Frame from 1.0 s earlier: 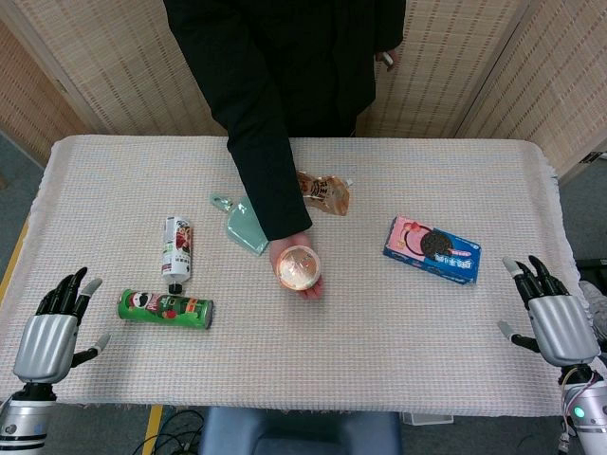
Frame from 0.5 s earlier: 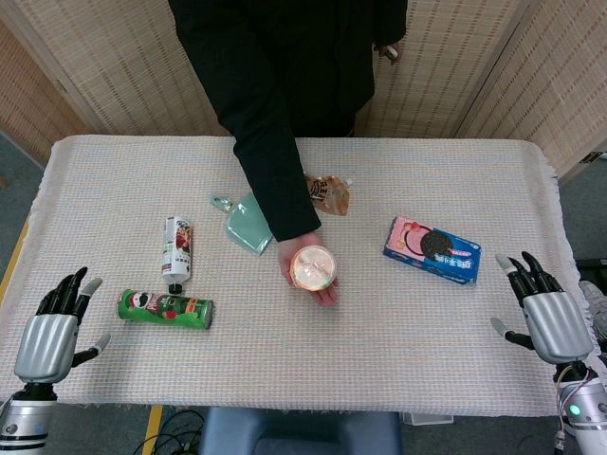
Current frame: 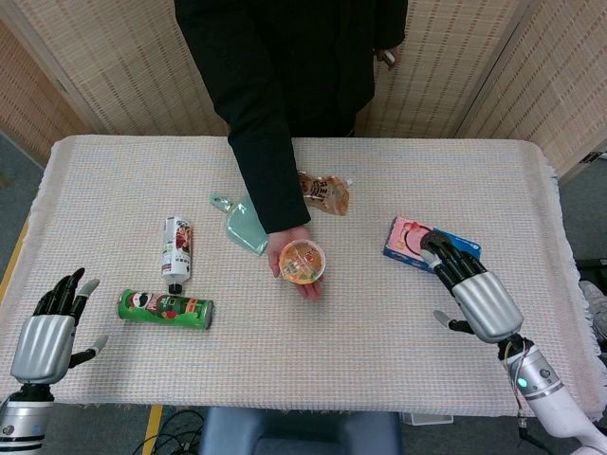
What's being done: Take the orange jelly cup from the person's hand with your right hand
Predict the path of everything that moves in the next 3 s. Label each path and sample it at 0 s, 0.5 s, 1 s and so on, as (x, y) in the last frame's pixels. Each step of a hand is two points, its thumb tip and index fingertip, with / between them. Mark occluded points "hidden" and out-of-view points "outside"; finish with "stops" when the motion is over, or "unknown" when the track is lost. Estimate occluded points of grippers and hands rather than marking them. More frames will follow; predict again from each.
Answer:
orange jelly cup: (302, 262) (303, 256) (296, 253) (295, 253) (363, 255) (372, 264) (353, 268)
left robot hand: (106, 337)/(98, 280) (100, 339)/(89, 282) (93, 342)/(82, 285) (92, 343)/(81, 287) (97, 341)/(86, 284) (96, 343)/(85, 286) (102, 343)/(94, 285)
right robot hand: (435, 312)/(422, 252) (347, 302)/(312, 251) (308, 282)/(272, 231) (301, 275)/(274, 237) (363, 278)/(340, 238) (374, 285)/(353, 250) (362, 275)/(340, 241)
human hand (person's right) on the left: (276, 276)/(305, 297) (280, 269)/(305, 291) (276, 264)/(301, 289) (273, 264)/(300, 288) (271, 264)/(297, 287) stops

